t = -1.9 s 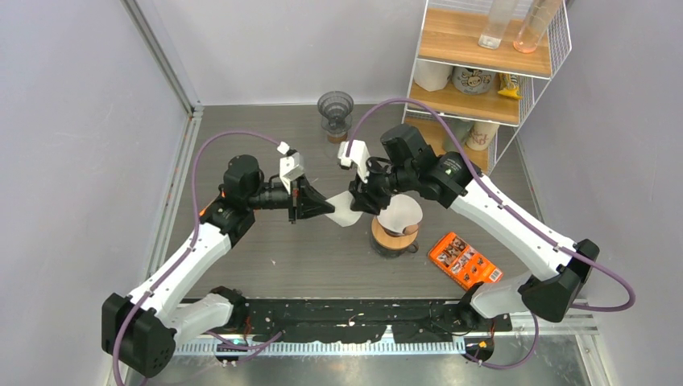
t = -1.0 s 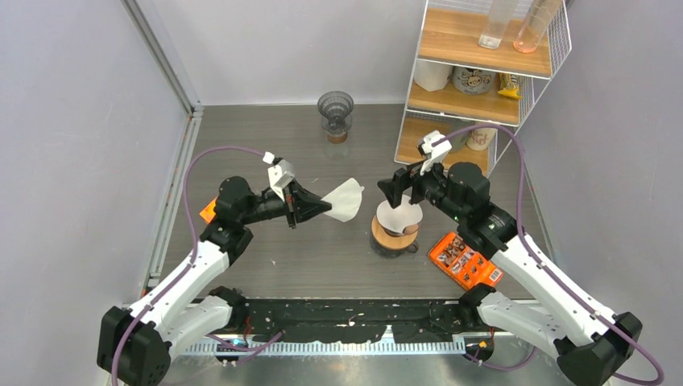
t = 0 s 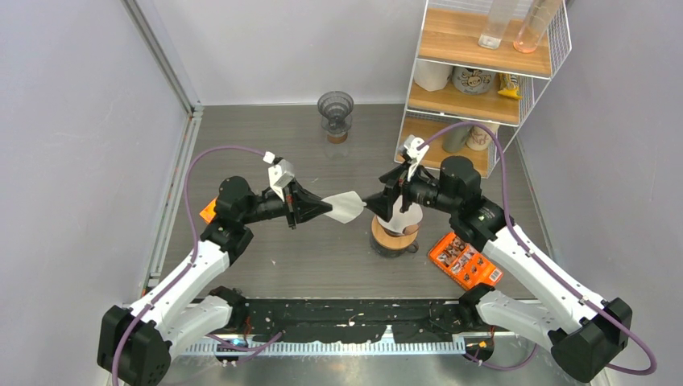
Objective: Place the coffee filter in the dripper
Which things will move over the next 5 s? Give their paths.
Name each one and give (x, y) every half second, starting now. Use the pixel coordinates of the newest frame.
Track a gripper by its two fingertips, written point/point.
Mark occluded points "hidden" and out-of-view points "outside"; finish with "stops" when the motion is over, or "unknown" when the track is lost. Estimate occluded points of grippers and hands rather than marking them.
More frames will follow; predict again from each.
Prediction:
white paper coffee filter: (345, 207) (345, 207) (346, 208) (344, 206) (344, 205) (343, 204) (345, 207) (349, 213) stops
robot's right gripper: (362, 201)/(379, 178) (365, 203)/(382, 181) (366, 204)/(383, 181) (362, 203)/(378, 180) (359, 197)/(376, 177) (358, 195)/(376, 176) (357, 197)/(373, 176) (357, 210)/(367, 182) (351, 216)/(356, 188) (344, 228)/(345, 203) (344, 214)/(344, 203)

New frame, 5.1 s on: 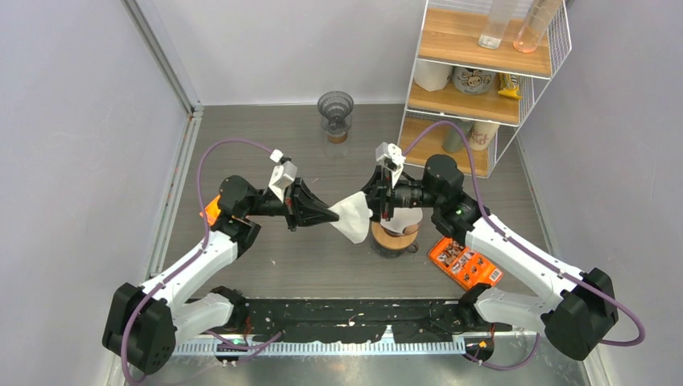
white paper coffee filter: (352, 216) (353, 207) (353, 194) (354, 180) (353, 177) (351, 176) (349, 174) (350, 175) (351, 192) stops
robot's left gripper: (339, 215)/(339, 216) (339, 193)/(341, 214) (311, 173)/(333, 191) (331, 171)/(356, 188) (319, 161)/(349, 172) (332, 165)/(350, 173) (339, 166)/(340, 167) (337, 168)/(338, 168) (337, 169)/(347, 174) (342, 180)/(342, 180) (336, 179)/(336, 179)
robot's right gripper: (344, 211)/(344, 205) (345, 202)/(345, 202) (355, 171)/(355, 171) (357, 173)/(358, 173) (356, 173)/(357, 173) (353, 175)/(354, 175) (355, 178)/(355, 178) (357, 178)/(358, 178) (355, 186)/(356, 186) (358, 187)/(361, 184) (361, 193)/(369, 186)

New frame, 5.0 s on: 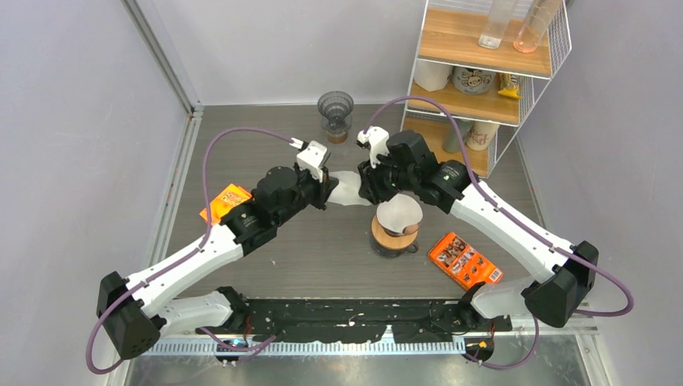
white paper coffee filter: (348, 189) (337, 191) (334, 145) (336, 99) (338, 90) (338, 97) stops
robot's left gripper: (336, 179)/(336, 179) (336, 175)/(337, 176) (327, 136)/(328, 136) (329, 89)/(330, 89) (332, 81)/(333, 81) (332, 97)/(332, 97) (332, 97)/(333, 97) (328, 96)/(338, 98) (315, 86)/(342, 90) (322, 77)/(346, 80) (337, 95)/(342, 95)
robot's right gripper: (361, 193)/(369, 186) (348, 179)/(368, 164) (393, 169)/(425, 163) (417, 172)/(450, 173) (426, 173)/(459, 176) (427, 175)/(460, 179) stops

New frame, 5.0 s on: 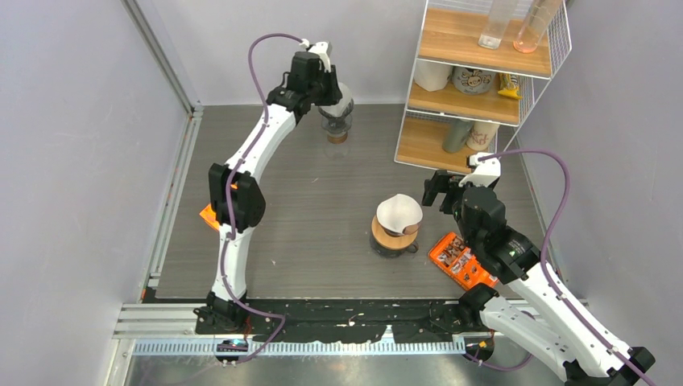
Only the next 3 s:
robot's left gripper: (337, 95)/(342, 95) (339, 100)/(344, 100) (339, 100)/(346, 101) (341, 103)/(347, 104) (342, 103)/(349, 104) (335, 89)/(353, 91) (283, 90)/(318, 95)
robot's right gripper: (428, 181)/(461, 183) (428, 182)/(462, 185) (431, 188)/(465, 191) (433, 189)/(466, 192) (432, 189)/(466, 193) (432, 187)/(466, 191) (449, 181)/(482, 192)

